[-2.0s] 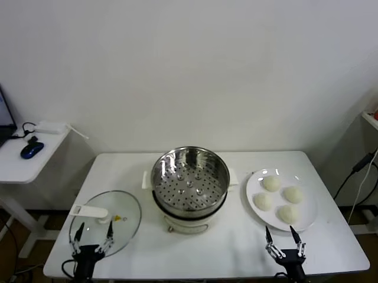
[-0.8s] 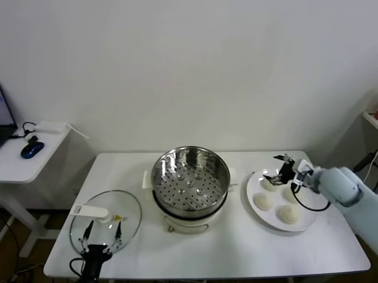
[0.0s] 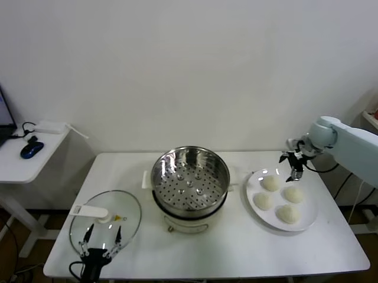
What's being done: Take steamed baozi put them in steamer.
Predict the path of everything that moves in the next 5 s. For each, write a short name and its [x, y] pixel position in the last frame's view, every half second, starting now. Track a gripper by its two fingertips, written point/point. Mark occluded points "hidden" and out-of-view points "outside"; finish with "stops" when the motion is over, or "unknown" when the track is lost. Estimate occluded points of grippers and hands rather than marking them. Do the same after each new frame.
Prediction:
white baozi: [271, 183] [271, 183] [271, 183] [270, 182] [263, 170] [238, 151] [205, 150] [190, 158] [187, 162] stops
robot's left gripper: [94, 221]/[120, 223] [94, 225]/[120, 227] [95, 227]/[121, 229] [95, 227]/[121, 229] [93, 227]/[120, 230] [95, 226]/[121, 229] [93, 223]/[120, 227] [92, 224]/[119, 227] [93, 223]/[120, 227] [94, 225]/[121, 229] [97, 227]/[124, 231]
robot's right gripper: [282, 163]/[288, 182] [277, 170]/[283, 188] [272, 171]/[278, 188] [271, 174]/[276, 188] [266, 158]/[272, 172] [226, 135]/[237, 149] [191, 142]/[206, 151] [182, 151]/[197, 158] [177, 151]/[196, 159] [189, 144]/[208, 154] [232, 155]/[251, 171]

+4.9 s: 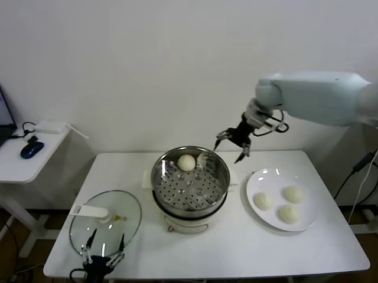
white baozi: [263, 201] [263, 201] [263, 201] [263, 201] [264, 197] [253, 176] [217, 159] [184, 163] [170, 175] [167, 178] [167, 182]
robot's left gripper: [97, 226]/[124, 230] [98, 228]/[124, 233] [97, 232]/[123, 236] [98, 232]/[124, 237] [97, 231]/[123, 235] [99, 229]/[125, 234] [103, 229]/[128, 235] stops
robot's right gripper: [222, 151]/[242, 165] [265, 168]/[277, 188] [266, 184]/[273, 203] [264, 188]/[269, 206] [265, 191]/[269, 202] [256, 162]/[260, 174] [214, 146]/[217, 159] [179, 154]/[182, 167] [171, 168]/[173, 181] [166, 163]/[169, 182] [198, 155]/[204, 176]

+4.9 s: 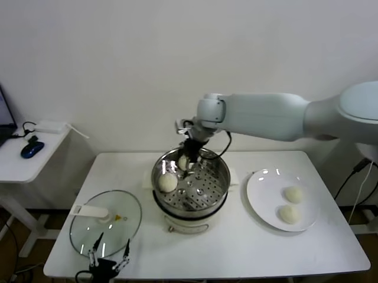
white baozi: [289, 214] [289, 214] [289, 214] [289, 214] [288, 212] [285, 205] [263, 198] [228, 192] [200, 193] [188, 200] [187, 200]
robot's right gripper: [185, 156]/[190, 176] [249, 169]/[261, 188] [282, 187]/[293, 208] [288, 199]/[299, 219] [286, 202]/[294, 217] [285, 203]/[290, 213] [263, 168]/[271, 179] [219, 169]/[233, 176] [190, 185]/[205, 188] [180, 194]/[195, 196] [182, 184]/[207, 187]

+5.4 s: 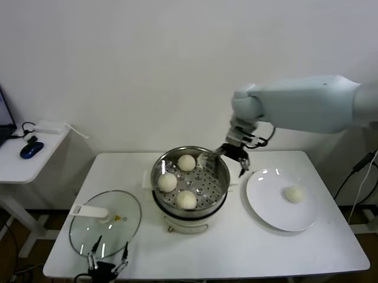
white baozi: [294, 195] [294, 195] [294, 194] [294, 194] [294, 193] [292, 185] [269, 167] [235, 162] [216, 171] [212, 179] [213, 180]
robot's right gripper: [218, 163]/[240, 175] [266, 163]/[280, 181] [287, 172]/[298, 189] [294, 179]/[305, 197] [295, 184]/[303, 199] [296, 179]/[303, 192] [277, 154]/[283, 168] [238, 148]/[242, 164] [215, 161]/[219, 176] [216, 169]/[219, 184] [216, 160]/[220, 181]

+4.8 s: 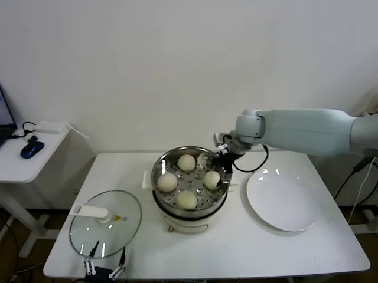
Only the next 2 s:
robot's right gripper: [214, 165]/[218, 185] [220, 143]/[218, 165] [229, 136]/[216, 155] [238, 129]/[216, 141] [282, 201]/[258, 202]

